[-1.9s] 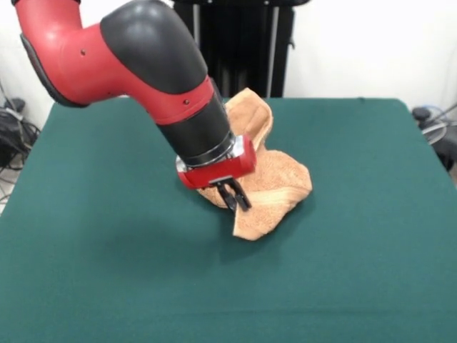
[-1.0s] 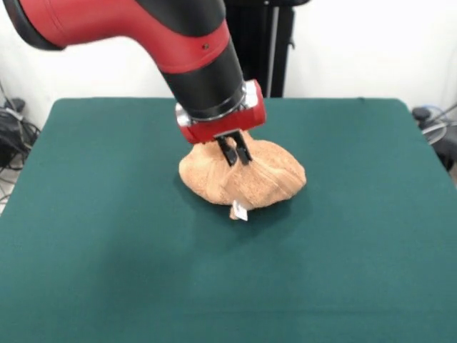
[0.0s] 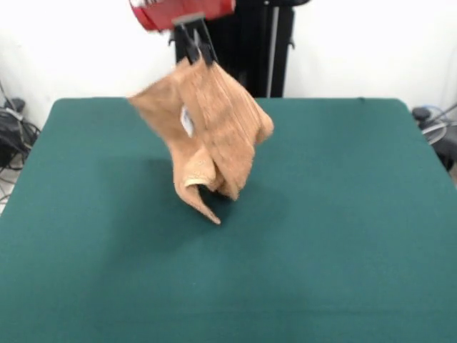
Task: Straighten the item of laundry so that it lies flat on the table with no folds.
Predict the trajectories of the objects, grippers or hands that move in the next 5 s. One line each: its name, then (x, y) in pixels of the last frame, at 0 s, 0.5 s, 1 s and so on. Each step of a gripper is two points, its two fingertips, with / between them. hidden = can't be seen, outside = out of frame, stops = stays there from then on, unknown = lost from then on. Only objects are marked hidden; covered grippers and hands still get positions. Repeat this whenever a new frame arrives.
orange towel: (207, 127) (171, 111) (157, 85) (159, 80) (146, 112) (143, 146) (156, 133) (164, 117) (182, 74) (210, 39) (236, 77)
gripper: (209, 68)/(209, 68) outside outside outside outside (166, 43)/(166, 43) (179, 19)/(179, 19) (191, 4)/(191, 4) outside outside outside

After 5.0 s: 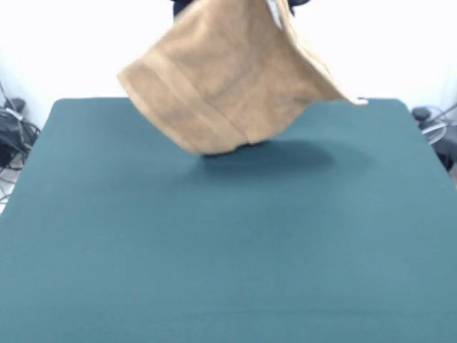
orange towel: (236, 77) (247, 109) (244, 122) (242, 132) (241, 141) (241, 141) (243, 140) (247, 145) (251, 150) (257, 158) (264, 166)
gripper: outside (278, 6)/(278, 6) (267, 27)/(267, 27) (269, 49)/(269, 49) (269, 68)/(269, 68) (263, 75)/(263, 75) (254, 69)/(254, 69) (268, 82)/(268, 82) (272, 93)/(272, 93) (283, 109)/(283, 109) (312, 141)/(312, 141)

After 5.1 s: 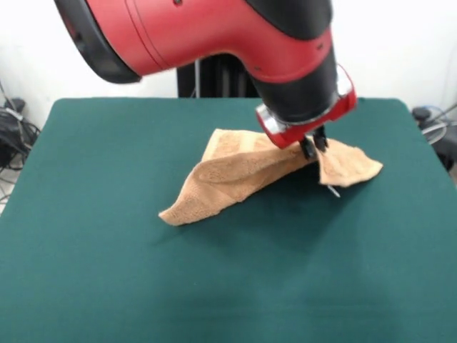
orange towel: (266, 168) (273, 174) (278, 179) (284, 194) (287, 201) (287, 204) (287, 204) stops
gripper: (320, 150)/(320, 150) (339, 175)/(339, 175) (344, 194)/(344, 194) (355, 231)/(355, 231) (374, 245)/(374, 245) (370, 252)/(370, 252) (367, 253)/(367, 253) (366, 250)/(366, 250) (361, 247)/(361, 247) (368, 244)/(358, 249) (378, 239)/(350, 255)

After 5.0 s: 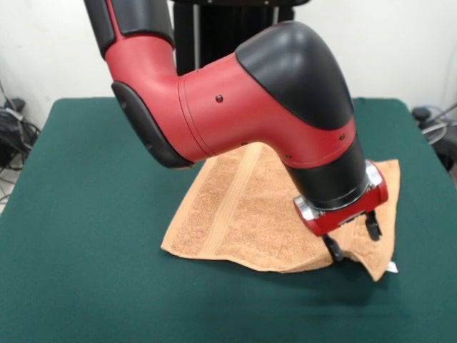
gripper: (378, 239)/(350, 255) (378, 234)/(349, 250) (369, 166)/(339, 184) (312, 145)/(280, 162) (256, 154)/(222, 164) (229, 133)/(197, 140) (222, 120)/(191, 126) (225, 121)/(195, 127) (226, 124)/(196, 130) (229, 123)/(200, 129) (214, 111)/(186, 117)

